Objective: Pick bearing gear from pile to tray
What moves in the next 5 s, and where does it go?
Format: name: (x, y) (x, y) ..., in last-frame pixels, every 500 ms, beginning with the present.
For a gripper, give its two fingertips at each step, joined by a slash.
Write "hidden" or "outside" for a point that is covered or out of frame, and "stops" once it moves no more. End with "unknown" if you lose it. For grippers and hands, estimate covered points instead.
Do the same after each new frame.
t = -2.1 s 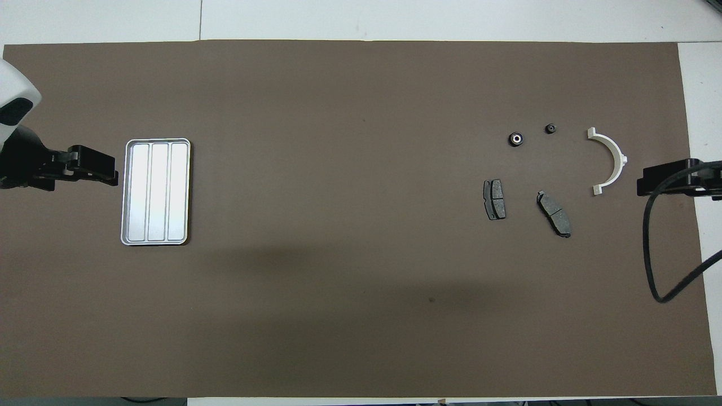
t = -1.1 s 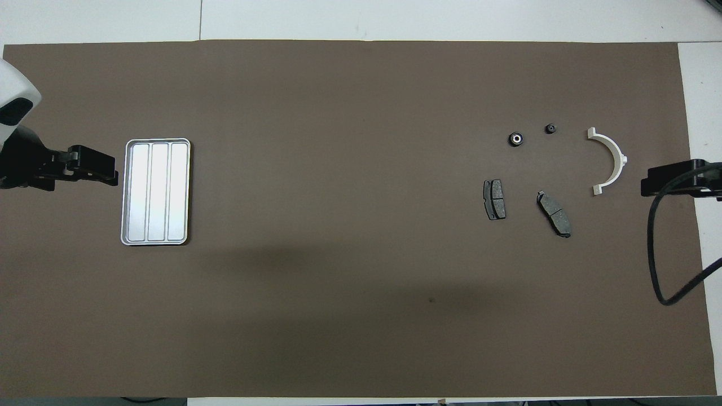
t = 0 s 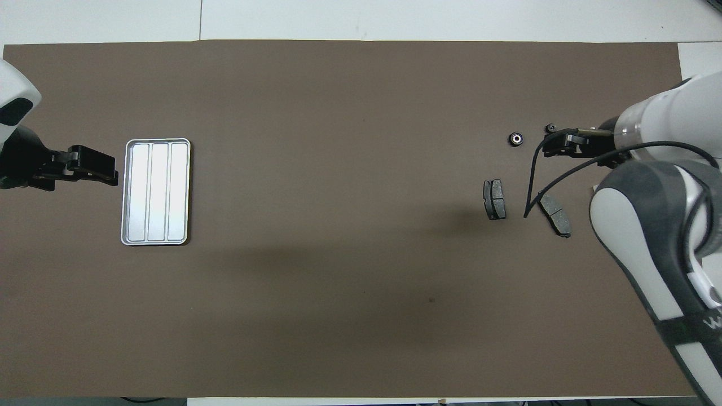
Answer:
robot's left gripper: (111, 178)/(50, 183) (111, 178)/(50, 183) (111, 178)/(50, 183) (109, 174)/(49, 182) (114, 165)/(54, 175) (122, 169)/(63, 180) (114, 169)/(56, 183) (95, 168)/(32, 182) (66, 180)/(2, 190) (77, 189)/(19, 197) (132, 187)/(81, 195)
robot's right gripper: (600, 160)/(550, 152) (554, 146)/(513, 134) (541, 146)/(503, 135) (533, 146)/(500, 135) (532, 143)/(505, 134) (528, 142)/(509, 135) (526, 140)/(512, 135) (546, 128)/(530, 125) (467, 160)/(448, 152) (358, 208)/(344, 197) (334, 224)/(323, 214)

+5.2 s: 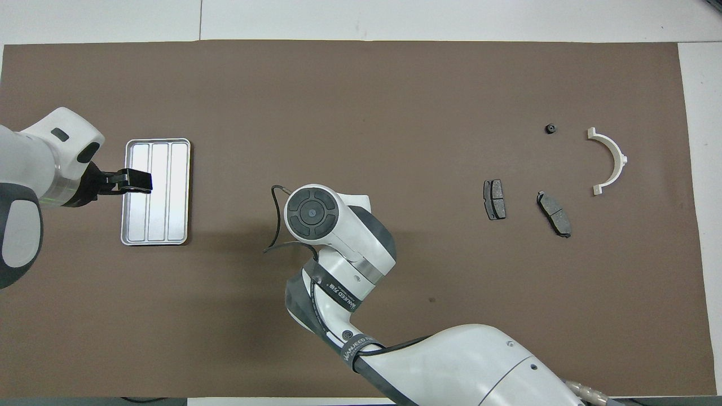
larger black bearing gear: hidden hidden (325, 215) hidden hidden hidden hidden hidden (234, 174) (138, 190) (142, 206)
robot's left gripper: (146, 186)/(96, 193) (154, 190)/(105, 196) (178, 187)/(130, 198) (306, 212)/(260, 226) (341, 223)/(302, 234) (349, 222)/(312, 234) (337, 215)/(307, 225) (328, 212)/(315, 217) (219, 184)/(201, 187) (138, 196)/(120, 197) (140, 214)/(125, 214)
robot's right gripper: (331, 223)/(320, 213) (333, 220)/(321, 209) (359, 210)/(331, 182) (499, 137)/(456, 119) (572, 133)/(532, 119) (569, 131)/(532, 117) (568, 130)/(535, 117) (566, 132)/(537, 120) (554, 128)/(543, 124) (554, 130)/(544, 127) (549, 131)/(537, 129)

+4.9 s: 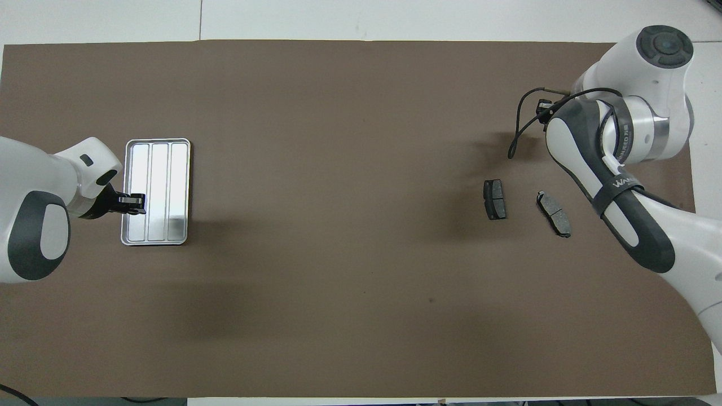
larger black bearing gear: (140, 204) (150, 212) (155, 211) (155, 211) (155, 211) (155, 211) hidden (155, 211) stops
robot's left gripper: (139, 214)/(123, 214) (152, 214)/(137, 214) (159, 211)/(145, 211) (157, 206)/(116, 205) (177, 187)/(131, 192) (189, 184)/(144, 191) (283, 194)/(241, 208) (330, 201)/(292, 214) (336, 193)/(303, 204) (337, 194)/(307, 205) (328, 194)/(318, 198)
robot's right gripper: (556, 129)/(545, 127) (455, 155)/(444, 149) (359, 186)/(350, 178) (333, 202)/(326, 195) (333, 200)/(326, 193) (346, 203)/(324, 182) (398, 154)/(367, 122) (477, 115)/(435, 101) (550, 96)/(503, 100) (639, 130)/(576, 134) (698, 182)/(623, 185)

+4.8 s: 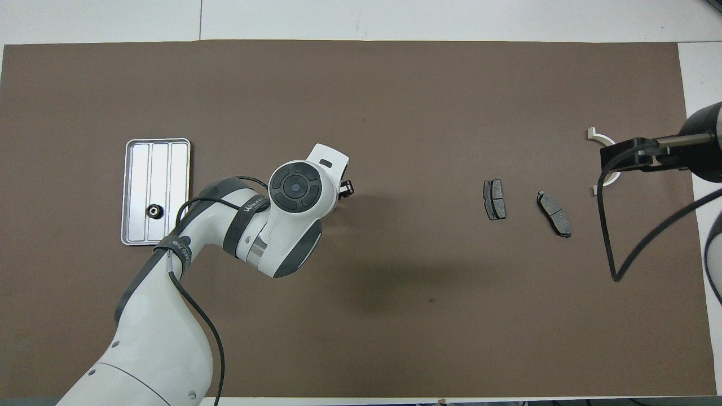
smaller black bearing gear: hidden hidden (174, 160) (164, 170) (160, 177) stops
robot's left gripper: (334, 194)/(311, 203) (322, 189)/(313, 193) (168, 169)/(156, 171) (150, 179)/(139, 180) (159, 178)/(149, 179) (163, 180)/(153, 180) (164, 173)/(129, 175) (71, 131)/(14, 145) (54, 176)/outside (82, 181)/(19, 190) (82, 184)/(19, 191)
robot's right gripper: (677, 160)/(606, 164) (686, 187)/(615, 186) (672, 191)/(604, 188) (663, 180)/(599, 176) (666, 177)/(602, 177) (672, 176)/(607, 177) (678, 174)/(611, 176) stops

